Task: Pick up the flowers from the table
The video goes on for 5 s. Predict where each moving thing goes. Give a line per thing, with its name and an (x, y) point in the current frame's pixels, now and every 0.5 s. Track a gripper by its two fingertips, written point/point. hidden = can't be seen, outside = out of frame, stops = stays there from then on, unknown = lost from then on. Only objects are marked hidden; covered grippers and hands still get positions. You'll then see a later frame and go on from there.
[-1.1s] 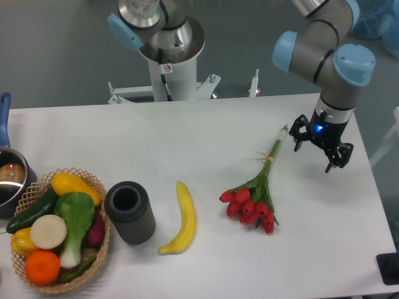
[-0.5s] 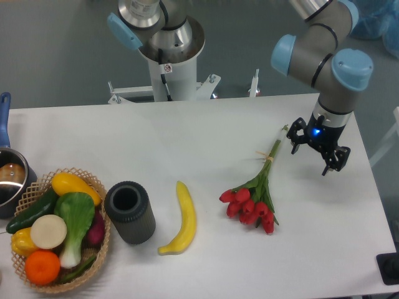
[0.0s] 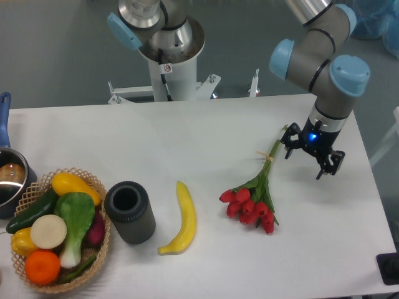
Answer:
gripper: (318, 176)/(289, 157) (312, 179)/(283, 161) (304, 181)/(274, 164) (299, 184)/(271, 168) (287, 187)/(259, 171) (276, 187)/(249, 170) (270, 189)/(244, 172) (270, 190)/(244, 173) (269, 192)/(243, 175) (267, 193)/(243, 176) (262, 191)/(244, 178)

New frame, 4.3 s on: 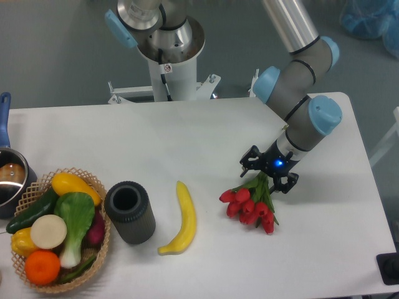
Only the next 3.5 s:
red tulip bouquet: (257, 190) (255, 190) (254, 189) (253, 189) (254, 188) (256, 180) (254, 163) (249, 143)
gripper: (267, 192)/(243, 176) (264, 192)/(242, 177) (260, 190)/(245, 179) (258, 188)/(246, 181) (257, 188)/(247, 181) (264, 180)/(252, 173) (259, 171)/(243, 163) (249, 163)/(232, 151)

